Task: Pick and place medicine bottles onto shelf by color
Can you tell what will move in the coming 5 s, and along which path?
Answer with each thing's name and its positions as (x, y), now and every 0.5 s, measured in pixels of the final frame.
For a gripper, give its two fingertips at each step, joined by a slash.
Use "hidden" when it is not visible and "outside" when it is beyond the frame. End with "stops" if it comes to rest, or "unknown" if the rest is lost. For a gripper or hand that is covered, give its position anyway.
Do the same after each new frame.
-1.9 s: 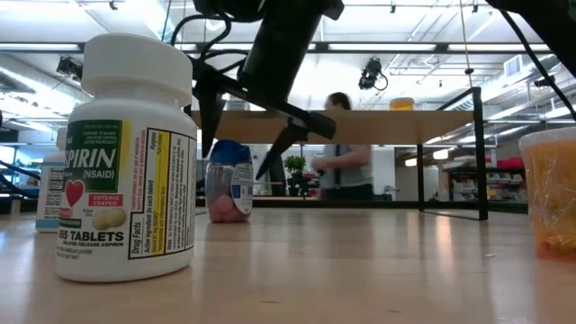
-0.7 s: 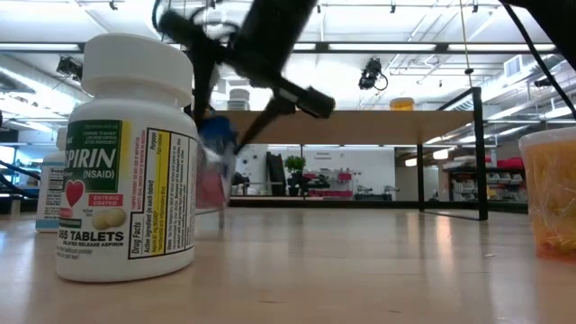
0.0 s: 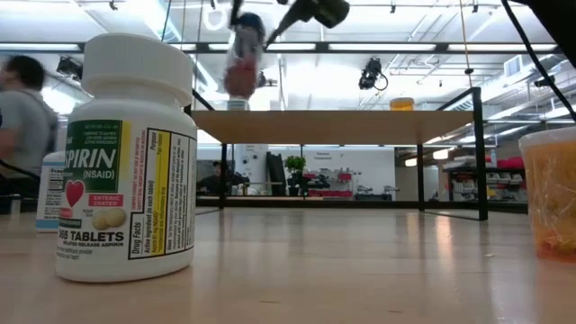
clear bottle with blue cap: (244, 57) (278, 90) (286, 99) stops
robot's right gripper: (233, 31)/(265, 51) (266, 79)/(292, 88) (275, 88)/(299, 95) (277, 88)/(300, 95) (276, 88)/(299, 95) (279, 91)/(301, 97) (276, 90)/(299, 96) (283, 66)/(304, 74) (260, 12)/(284, 30) outside outside

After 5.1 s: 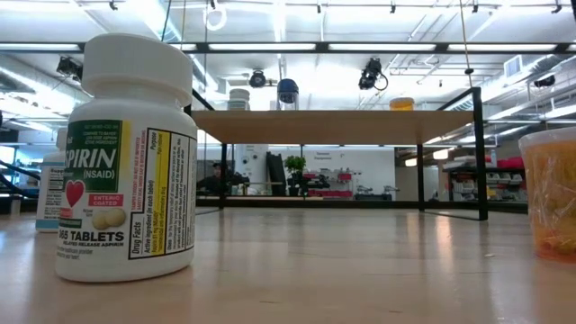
orange pill bottle: (560, 194) (560, 194) (559, 195) (555, 195) (552, 195) (509, 162) (404, 78) (342, 69) (333, 94) (336, 101) (338, 103)
robot's right gripper: outside (553, 56)/outside (553, 141)/outside (545, 182)/outside (510, 185)/outside (542, 182)/outside (373, 45)/(424, 62) (315, 66)/(343, 73) (321, 92)/(345, 97) (326, 97)/(346, 103) (332, 99)/(344, 106)

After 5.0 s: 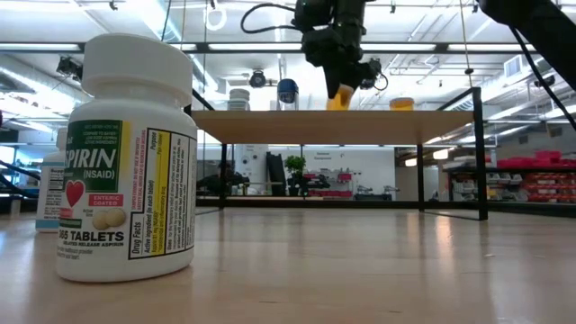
orange pill bottle: (338, 103) (340, 105) (343, 99) (347, 103) (353, 109) (350, 110) stops
robot's right gripper: (332, 99)/(344, 106) (335, 100)/(344, 107) (340, 93)/(347, 100) (343, 96)/(348, 103) (353, 111)/(358, 117) (347, 106)/(353, 113) (339, 105)/(347, 113) (339, 105)/(349, 113) (344, 104)/(359, 113) (343, 62)/(363, 75) (331, 11)/(362, 35)

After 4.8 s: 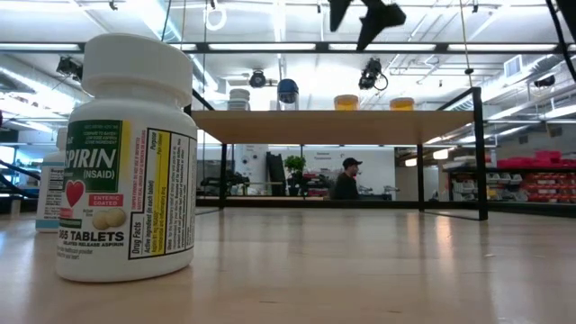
white bottle with light blue label: (69, 181) (69, 181) (69, 181) (69, 181) (67, 179) (58, 170) (86, 145) (171, 100) (222, 75) (220, 81) (218, 87)
robot's left gripper: outside (142, 16)/outside (115, 45)/(64, 0) (102, 105)/(59, 69) (102, 146)/(58, 126) (110, 153)/(81, 142) (134, 90)/(106, 68) (224, 39)/(214, 22) (229, 65)/(223, 56) (228, 81)/(220, 73) (229, 82)/(221, 74)
robot's right gripper: (334, 34)/(359, 54) outside outside outside outside outside outside outside outside outside outside

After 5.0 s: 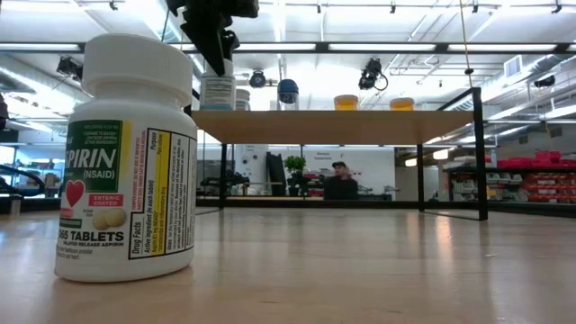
white aspirin bottle: (130, 160) (130, 160) (130, 160) (130, 160) (130, 160) (130, 160) (130, 160) (130, 160) (137, 161) (180, 126) (237, 79)
robot's left gripper: (229, 82)/(221, 74) (237, 80)/(230, 73) (253, 26)/(249, 13) outside outside (84, 0)/outside (55, 1)/outside outside outside stops
robot's right gripper: outside outside outside outside outside outside/(177, 22) outside/(170, 92) (85, 40)/(182, 102) (123, 64)/(179, 99) (123, 65)/(179, 99) (223, 13)/(257, 40)

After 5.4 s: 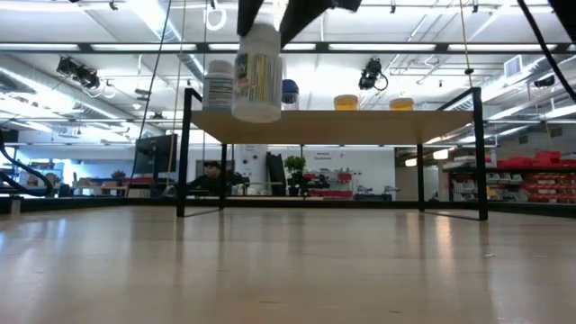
white aspirin bottle: (258, 74) (281, 61) (288, 70) (284, 82) (284, 80) (284, 86) stops
robot's left gripper: outside (104, 4)/outside (129, 14)/outside (141, 12)/outside (142, 12)/outside (142, 12)/outside (134, 9)/outside outside outside outside outside
robot's right gripper: (244, 36)/(275, 50) (278, 29)/(303, 39) (281, 45)/(305, 52) (274, 57)/(298, 65) (273, 57)/(298, 65) (271, 56)/(300, 65) (265, 33)/(296, 47) outside outside outside outside

